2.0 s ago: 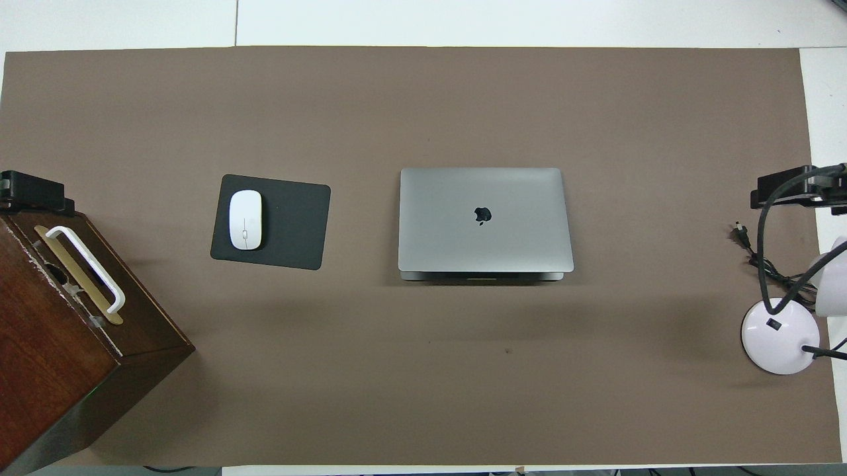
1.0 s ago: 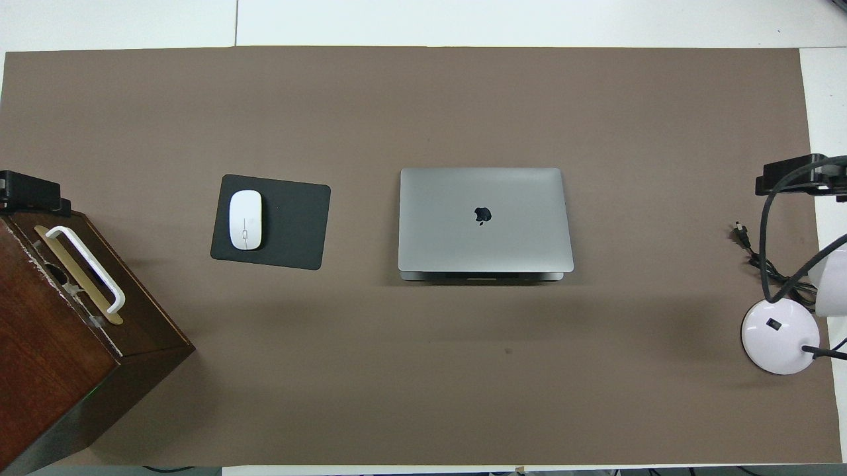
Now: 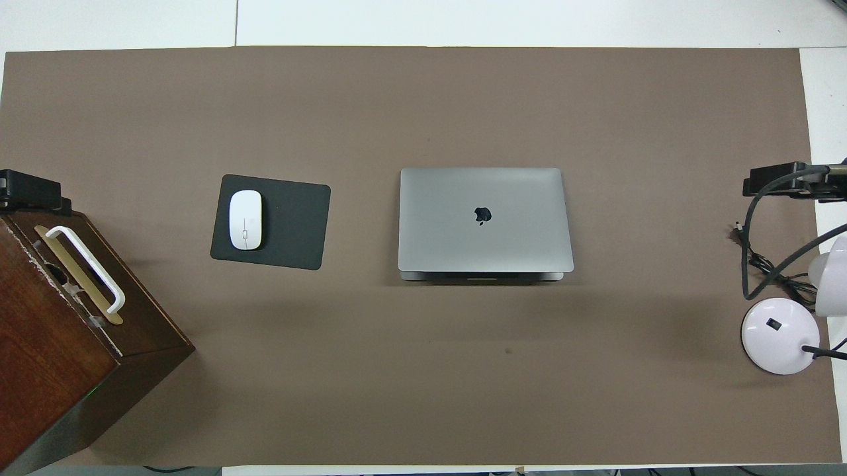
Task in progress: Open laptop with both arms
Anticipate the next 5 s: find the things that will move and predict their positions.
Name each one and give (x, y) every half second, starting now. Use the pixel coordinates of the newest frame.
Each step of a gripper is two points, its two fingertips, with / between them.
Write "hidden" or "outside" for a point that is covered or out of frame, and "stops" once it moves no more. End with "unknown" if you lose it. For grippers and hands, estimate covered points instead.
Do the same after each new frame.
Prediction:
robot's left gripper: (62, 207)/outside (53, 208)/(9, 215) (33, 199)/(32, 199) (53, 171)/(53, 171) (115, 181)/(115, 181) (189, 208)/(188, 208) (262, 233)/(262, 233) (316, 247)/(315, 247) (351, 265)/(350, 265) (395, 281)/(395, 281) (413, 279)/(412, 279)
robot's right gripper: (821, 192)/(750, 187) (784, 199)/(720, 193) (739, 205)/(692, 192) (658, 204)/(621, 190) (611, 214)/(578, 196) (564, 229)/(536, 203) (545, 241)/(527, 204) (528, 253)/(517, 209) (524, 251)/(511, 210) (518, 252)/(504, 211) (503, 249)/(487, 210)

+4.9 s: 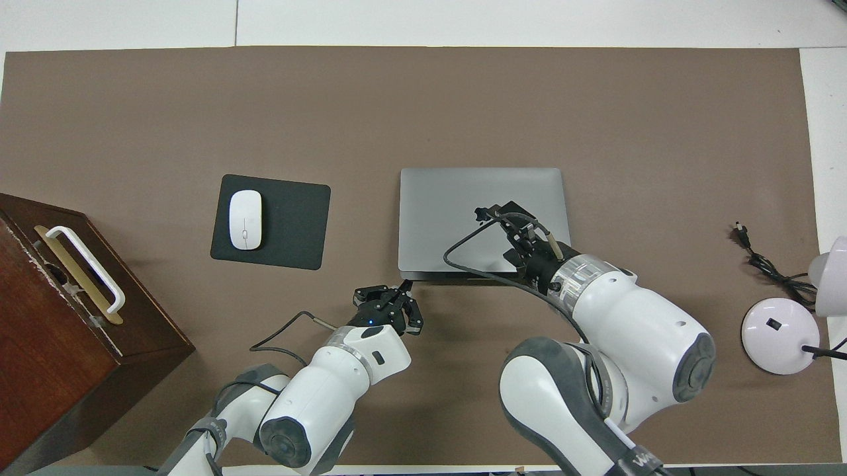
robot's left gripper: (410, 282)/(410, 281) (420, 271)/(419, 270) (418, 268)/(418, 267) stops
robot's right gripper: (507, 250)/(491, 210) (499, 248)/(484, 208) (488, 256)/(474, 216) (486, 271)/(471, 231) (469, 292)/(453, 253) (478, 288)/(463, 250) (495, 280)/(480, 241) (502, 270)/(487, 232) (502, 253)/(486, 215) (494, 228)/(480, 188) (511, 194)/(498, 152)

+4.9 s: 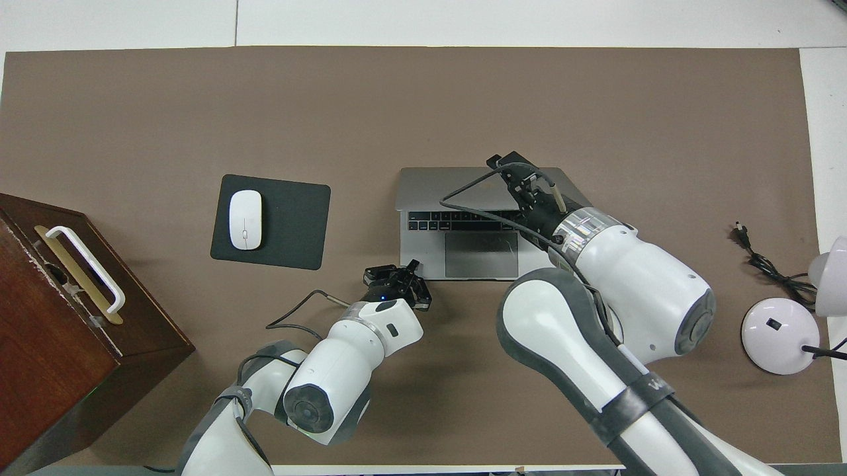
silver laptop: (486, 223) (483, 223) (484, 210) (486, 203) (486, 195) stops
robot's left gripper: (417, 262)/(416, 261) (417, 262)/(416, 261) (417, 262)/(416, 261) (417, 262)/(416, 261) (417, 261)/(416, 261) (417, 261)/(416, 261) (414, 253)/(413, 253) (405, 242)/(404, 242) (404, 236)/(403, 236) (381, 231)/(381, 231) (345, 216)/(345, 216)
robot's right gripper: (505, 202)/(492, 160) (530, 173)/(519, 130) (538, 149)/(529, 104) (547, 138)/(538, 93) (547, 128)/(538, 83) (514, 102)/(508, 50) (446, 72)/(450, 0) (529, 49)/outside (731, 127)/(678, 68) (822, 180)/(752, 157) (808, 214)/(743, 200)

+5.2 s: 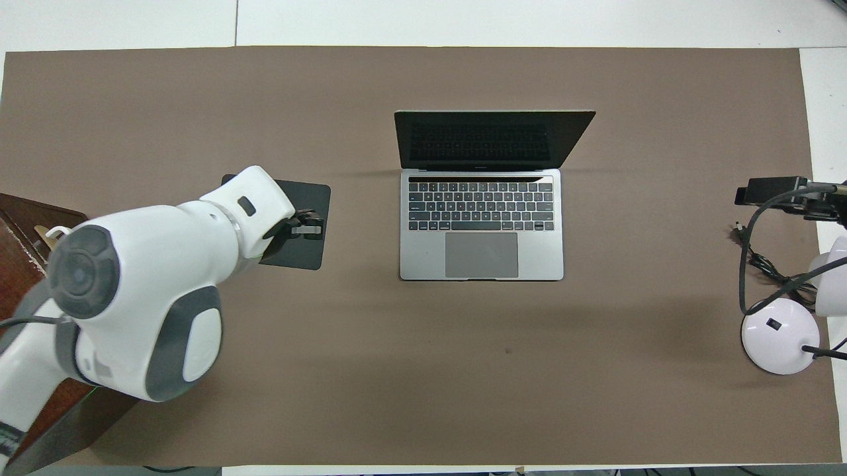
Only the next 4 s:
robot's left gripper: (307, 213)/(306, 213) (241, 220)/(228, 218) (204, 222)/(141, 218) (110, 222)/(40, 220) (66, 227)/outside (50, 242)/outside (62, 243)/outside stops
robot's right gripper: (807, 208)/(741, 194) (820, 189)/(747, 180) (829, 179)/(754, 172) (843, 180)/(769, 173) outside/(773, 177) outside/(775, 178) (846, 189)/(772, 180) (841, 192)/(768, 184) (841, 193)/(768, 184)

